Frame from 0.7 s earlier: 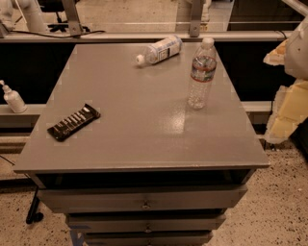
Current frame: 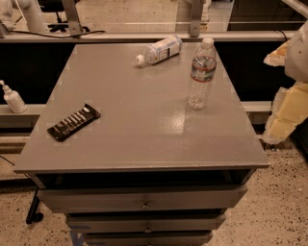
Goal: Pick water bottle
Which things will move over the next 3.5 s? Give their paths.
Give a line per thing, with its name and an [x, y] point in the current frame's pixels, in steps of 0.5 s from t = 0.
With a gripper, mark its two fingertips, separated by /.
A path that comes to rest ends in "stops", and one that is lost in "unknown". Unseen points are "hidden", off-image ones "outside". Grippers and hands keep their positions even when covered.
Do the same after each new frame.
clear water bottle with red-edged label: [202, 74] [202, 74] [202, 74] [202, 74] [202, 74] [202, 74] [200, 67] [199, 60]
robot gripper: [269, 141]/[266, 61] [251, 129]/[257, 60] [233, 118]/[248, 58] [216, 108]/[236, 59] [201, 101]/[218, 62] [191, 92]/[203, 68] [189, 81]/[198, 64] [188, 74]/[196, 57]

